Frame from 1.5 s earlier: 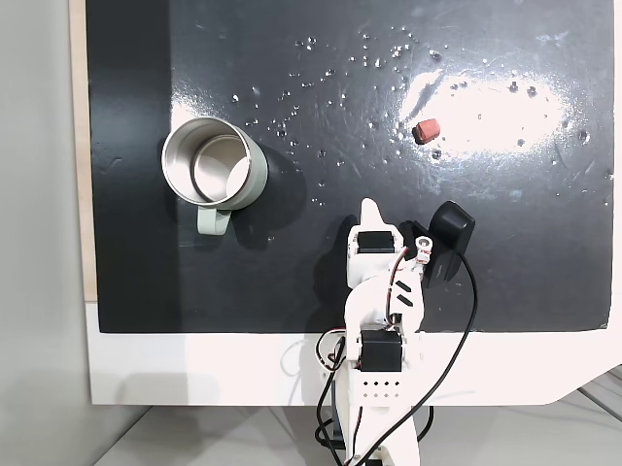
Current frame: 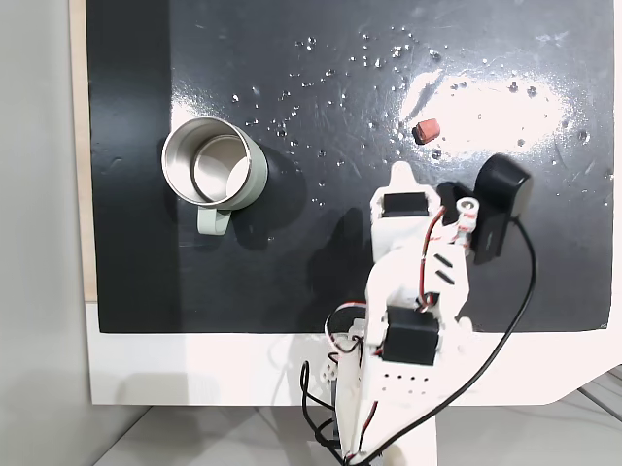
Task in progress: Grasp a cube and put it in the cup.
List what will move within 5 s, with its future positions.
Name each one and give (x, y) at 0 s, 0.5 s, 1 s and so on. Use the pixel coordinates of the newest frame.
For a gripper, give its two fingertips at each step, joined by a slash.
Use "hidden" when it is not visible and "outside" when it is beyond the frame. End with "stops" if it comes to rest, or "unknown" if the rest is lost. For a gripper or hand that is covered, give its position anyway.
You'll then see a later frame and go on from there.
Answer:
gripper: (405, 163)/(405, 163) (453, 135)/(453, 135) (427, 143)/(427, 143) (435, 130)/(435, 130) (433, 133)/(430, 112) (436, 143)/(432, 109) (435, 146)/(431, 114) (433, 148)/(429, 122) (433, 148)/(432, 140) (438, 133)/(437, 124) (429, 124)/(427, 113)

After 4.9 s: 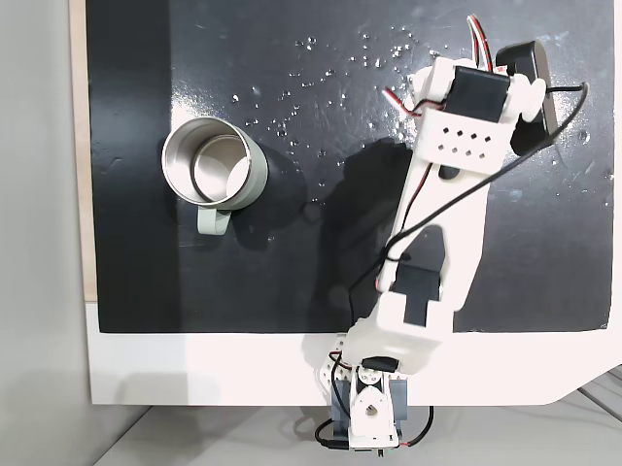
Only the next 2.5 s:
gripper: (430, 126)/(429, 116) (430, 127)/(429, 116) (342, 125)/(338, 114) (245, 137)/(239, 127) (202, 158)/(194, 151) (204, 167)/(182, 145)

